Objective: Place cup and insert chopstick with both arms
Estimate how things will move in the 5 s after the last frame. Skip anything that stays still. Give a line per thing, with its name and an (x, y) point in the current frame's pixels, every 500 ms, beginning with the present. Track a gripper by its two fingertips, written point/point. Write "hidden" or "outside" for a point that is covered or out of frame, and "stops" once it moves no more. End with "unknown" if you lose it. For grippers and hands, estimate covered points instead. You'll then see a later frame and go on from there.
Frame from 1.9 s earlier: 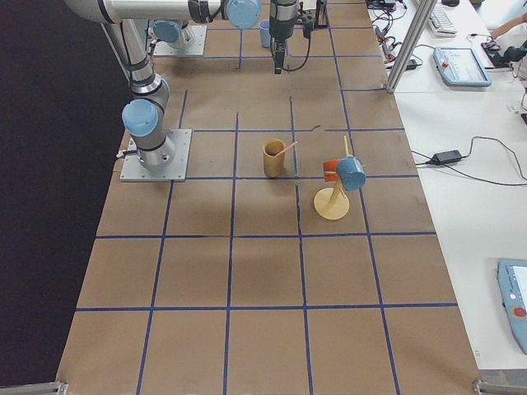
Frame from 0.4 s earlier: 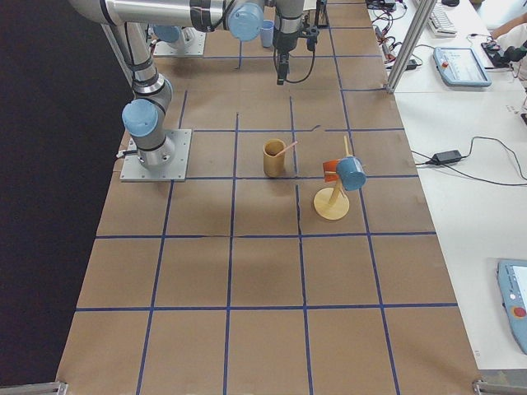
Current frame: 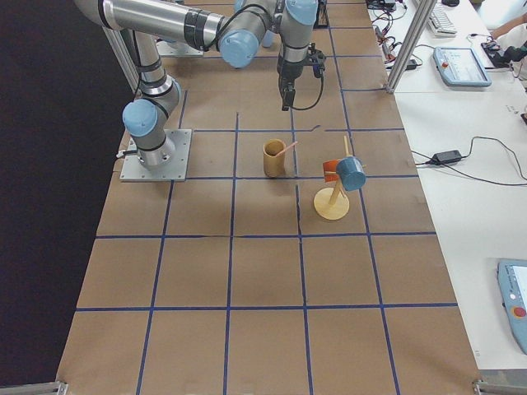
light blue cup: (267, 34) (267, 34) (267, 34) (267, 34) (267, 34) (267, 34) (267, 34) (271, 35) (275, 36) (280, 44) (286, 57)
pink chopstick: (282, 152) (282, 152) (282, 152) (282, 152) (282, 152) (282, 153) (282, 153) (281, 152) (281, 150) (282, 141) (285, 125)
right gripper: (285, 111)/(285, 107) (286, 128)/(285, 124) (286, 145)/(286, 140) (287, 153)/(287, 148) (290, 156)/(288, 149) (291, 156)/(289, 149) (291, 155)/(290, 148) (291, 151)/(290, 146) (291, 147)/(290, 143) (293, 134)/(291, 132) (295, 115)/(293, 112)
left gripper: outside outside outside (274, 15)/(274, 12) (272, 21)/(272, 17) (270, 26)/(270, 22) (269, 27)/(269, 24) (272, 28)/(272, 25) (275, 29)/(275, 27) (279, 37)/(279, 34) (285, 50)/(285, 47)

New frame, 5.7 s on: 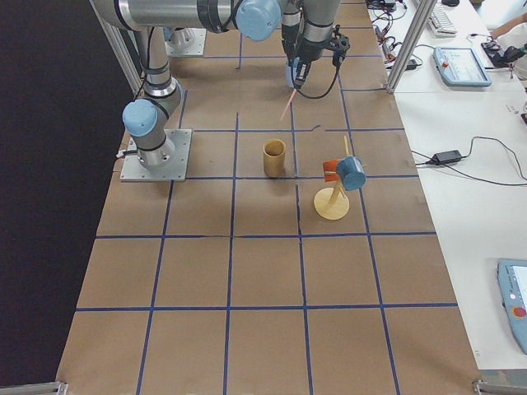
pink chopstick: (289, 103) (291, 94) (293, 83) (295, 71) (295, 58) (295, 51) (294, 54) (294, 58) (295, 63) (296, 69) (297, 72)
right gripper: (297, 88)/(296, 86) (298, 79)/(297, 77) (300, 68)/(298, 65) (301, 54)/(300, 52) (301, 40)/(299, 39) (300, 33)/(299, 31) (300, 37)/(298, 35) (299, 41)/(297, 39) (300, 47)/(298, 45) (301, 53)/(299, 50) (301, 59)/(299, 54)
left gripper: (291, 67)/(291, 64) (290, 70)/(290, 66) (290, 63)/(290, 59) (291, 48)/(291, 44) outside outside outside outside outside outside outside

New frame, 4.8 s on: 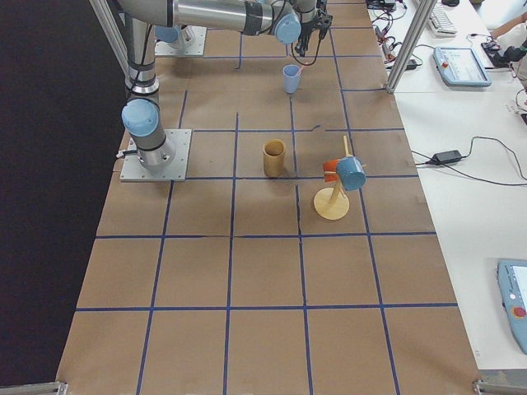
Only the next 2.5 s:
right gripper: (301, 57)/(299, 53) (299, 62)/(298, 57) (297, 66)/(297, 62) (290, 67)/(290, 63) (282, 67)/(282, 63) (274, 67)/(274, 63)

